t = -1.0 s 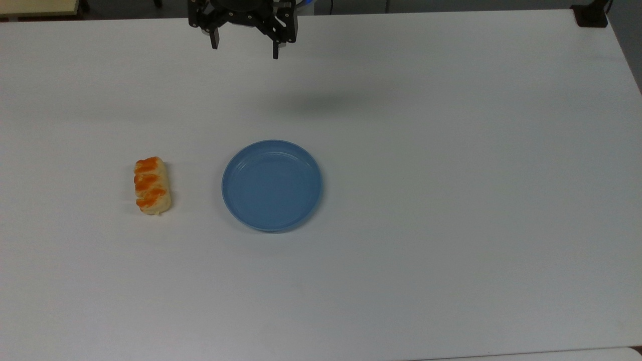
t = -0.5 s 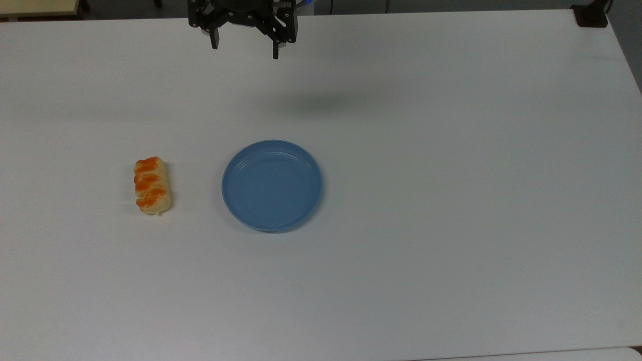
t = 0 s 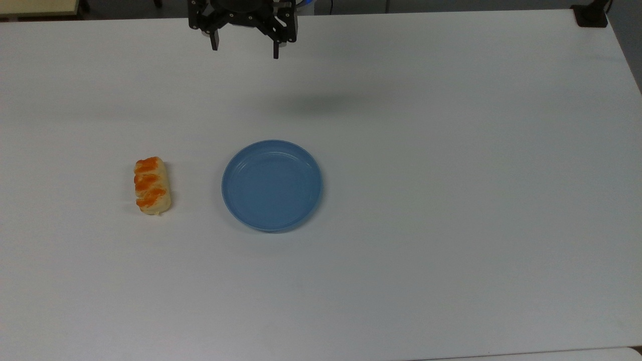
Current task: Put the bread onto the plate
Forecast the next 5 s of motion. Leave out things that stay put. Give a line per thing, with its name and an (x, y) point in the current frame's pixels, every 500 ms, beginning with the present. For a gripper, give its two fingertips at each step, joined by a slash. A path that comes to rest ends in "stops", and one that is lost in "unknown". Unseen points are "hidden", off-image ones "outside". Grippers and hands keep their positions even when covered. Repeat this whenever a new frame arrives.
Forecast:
toy bread: (152, 186) (152, 186) (152, 186) (152, 186) (152, 187) (185, 179) (265, 174) (275, 186) (283, 188) stops
gripper: (219, 46)/(274, 53) (185, 88)/(238, 90) (145, 154)/(194, 157) (130, 180)/(176, 182) (140, 190)/(170, 191) (151, 182)/(171, 182) (256, 177)/(275, 177) (256, 185)/(289, 187) (243, 159)/(292, 162) (226, 60)/(281, 67) (217, 41)/(272, 49)

